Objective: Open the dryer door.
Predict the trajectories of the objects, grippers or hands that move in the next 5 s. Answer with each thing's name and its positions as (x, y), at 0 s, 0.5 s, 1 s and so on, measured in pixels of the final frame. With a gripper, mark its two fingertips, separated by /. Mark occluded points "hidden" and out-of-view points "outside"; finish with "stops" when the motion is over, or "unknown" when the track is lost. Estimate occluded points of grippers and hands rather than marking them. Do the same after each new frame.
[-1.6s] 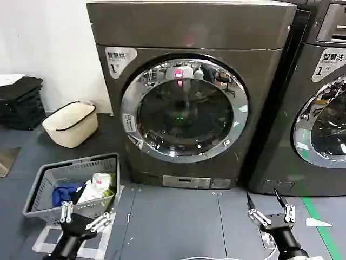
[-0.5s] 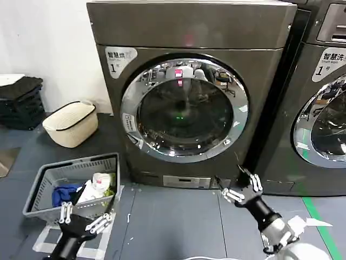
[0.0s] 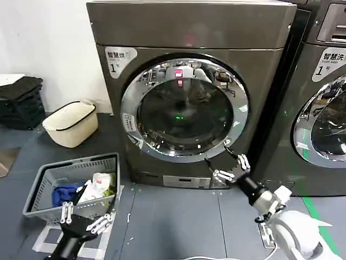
round chrome and glass dryer door: (185, 110) (185, 110) (185, 110) (185, 110) (185, 110) (185, 110) (185, 110) (184, 111) (183, 111) (183, 115) (182, 123)
left gripper: (86, 185)/(116, 194) (87, 186)/(117, 195) (88, 186)/(117, 195) (87, 186)/(117, 195) (87, 187)/(117, 196) (86, 187)/(116, 196) (85, 187)/(115, 196) (84, 187)/(114, 196) (83, 187)/(113, 197) (79, 184)/(109, 194) (70, 170)/(98, 179)
right gripper: (205, 158)/(224, 145) (187, 151)/(205, 136) (169, 144)/(187, 128) (153, 139)/(170, 124) (140, 135)/(159, 121) (132, 132)/(150, 118) (124, 129)/(143, 116) (121, 132)/(138, 118) (117, 135)/(134, 120) (115, 145)/(132, 126) (126, 167)/(136, 140)

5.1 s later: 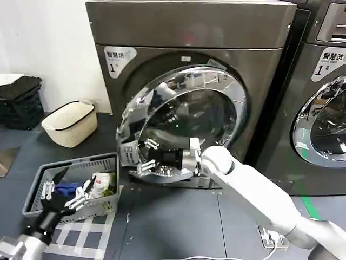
round chrome and glass dryer door: (182, 124) (184, 134) (189, 144) (200, 152) (209, 156) (218, 159) (243, 166) (269, 169) (294, 172) (302, 164) (309, 157)
left gripper: (68, 167)/(96, 176) (72, 157)/(99, 165) (83, 146)/(108, 157) (111, 138)/(131, 159) (152, 144)/(163, 176) (185, 146)/(192, 179) (212, 149)/(217, 182) (229, 149)/(234, 181) (246, 150)/(252, 180) (264, 147)/(270, 175) (281, 143)/(288, 170)
right gripper: (128, 172)/(136, 143) (146, 194)/(143, 157) (165, 214)/(155, 170) (189, 223)/(178, 178) (218, 212)/(212, 175) (253, 207)/(256, 174) (289, 205)/(307, 181) outside outside outside outside

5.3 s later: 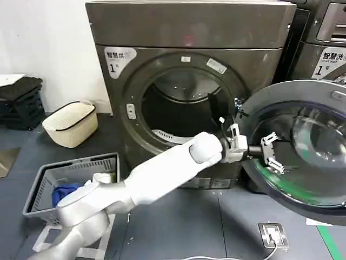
round chrome and glass dryer door: (314, 153) (313, 144) stops
left gripper: (292, 141)/(299, 167) (293, 132)/(305, 156) (286, 131)/(303, 152) (254, 150)/(266, 175) (190, 173)/(203, 195) (125, 169)/(138, 184) (108, 163)/(119, 167) (86, 164)/(102, 162) (72, 175)/(87, 173) (71, 177)/(87, 174) (73, 174)/(89, 171)

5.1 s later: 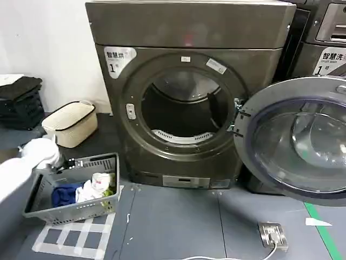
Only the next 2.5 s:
left gripper: (73, 174)/(90, 171) (72, 178)/(89, 175) (73, 180)/(91, 178) (73, 182)/(92, 179) (73, 183)/(93, 179) (74, 184)/(94, 180)

